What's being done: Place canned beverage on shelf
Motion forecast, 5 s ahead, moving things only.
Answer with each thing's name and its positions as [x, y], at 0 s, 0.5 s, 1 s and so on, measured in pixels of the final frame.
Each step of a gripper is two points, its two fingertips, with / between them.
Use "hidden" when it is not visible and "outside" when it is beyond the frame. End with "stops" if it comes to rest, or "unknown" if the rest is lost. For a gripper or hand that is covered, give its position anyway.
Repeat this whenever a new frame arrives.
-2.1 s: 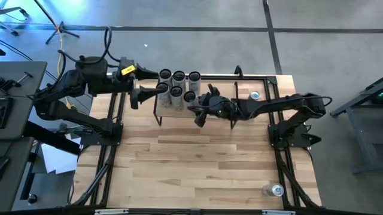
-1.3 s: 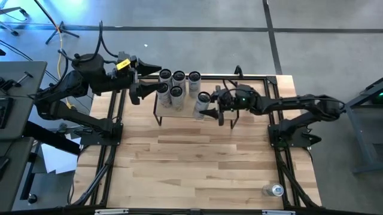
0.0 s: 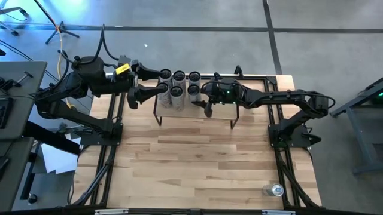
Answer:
robot's left gripper: [163, 74]/[163, 88] [163, 76]/[163, 89] [163, 76]/[163, 89] [163, 76]/[163, 89] [163, 77]/[163, 90] [163, 76]/[162, 90] [155, 73]/[153, 88] [149, 73]/[145, 88] stops
robot's right gripper: [192, 102]/[194, 93] [194, 108]/[193, 98] [194, 108]/[193, 97] [194, 105]/[194, 94] [196, 105]/[196, 90] [207, 101]/[208, 86] [205, 100]/[209, 90] [203, 109]/[214, 100] [195, 104]/[210, 95] [191, 102]/[205, 94] [189, 99]/[204, 92]

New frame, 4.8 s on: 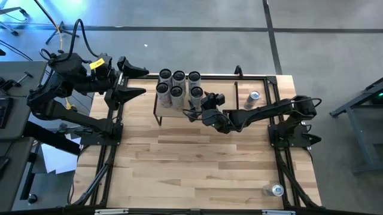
robot's left gripper: [149, 73]/[146, 89] [149, 73]/[146, 88] [149, 72]/[146, 89] [149, 73]/[146, 89] [149, 73]/[146, 88] [149, 71]/[146, 86] [153, 71]/[151, 86] [156, 72]/[155, 87] stops
robot's right gripper: [189, 100]/[204, 92] [190, 99]/[205, 92] [190, 99]/[202, 93] [192, 99]/[200, 95] [186, 106]/[191, 99] [194, 104]/[198, 96] [194, 103]/[197, 95] [190, 104]/[193, 95] stops

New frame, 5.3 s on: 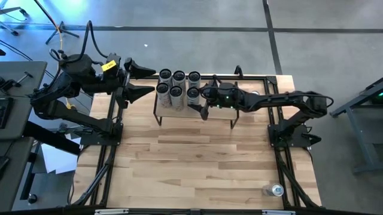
robot's left gripper: [156, 72]/[154, 87] [156, 74]/[154, 88] [156, 74]/[154, 90] [156, 73]/[155, 92] [153, 77]/[152, 94] stops
robot's right gripper: [188, 104]/[192, 92] [196, 104]/[200, 91] [212, 105]/[216, 93] [217, 96]/[222, 89] [220, 90]/[228, 87] [246, 93]/[261, 93] [249, 90]/[263, 92] [249, 97]/[263, 100] [247, 95]/[261, 99] stops

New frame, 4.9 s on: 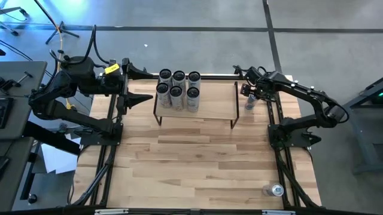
blue and silver can: [251, 100] [251, 101] [250, 93] [246, 69] [220, 74] [214, 83] [212, 88] [211, 90] stops
robot's right gripper: [248, 95]/[260, 99] [249, 96]/[256, 98] [251, 94]/[259, 95] [249, 65]/[257, 66] [221, 67]/[229, 65] [212, 79]/[220, 75] [208, 84]/[216, 80] [206, 86]/[215, 82] stops

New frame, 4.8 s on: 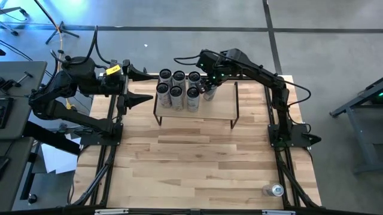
robot's right gripper: [205, 88]/[213, 84] [206, 88]/[214, 83] [206, 87]/[215, 82] [204, 86]/[213, 81] [202, 82]/[211, 77] [205, 77]/[213, 72] [209, 72]/[217, 66] [212, 84]/[218, 74] [219, 123]/[224, 115] [264, 180]/[271, 170] [273, 194]/[282, 186]

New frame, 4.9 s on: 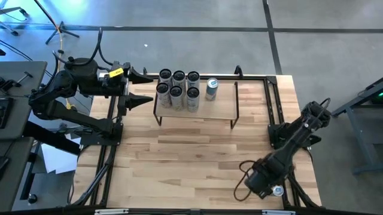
robot's right gripper: [273, 191]/[282, 183] [275, 193]/[285, 187] [273, 192]/[283, 186] [273, 190]/[283, 186] [273, 189]/[283, 183] [276, 190]/[287, 183] [273, 192]/[287, 183] [270, 199]/[284, 190] [270, 196]/[283, 188] stops

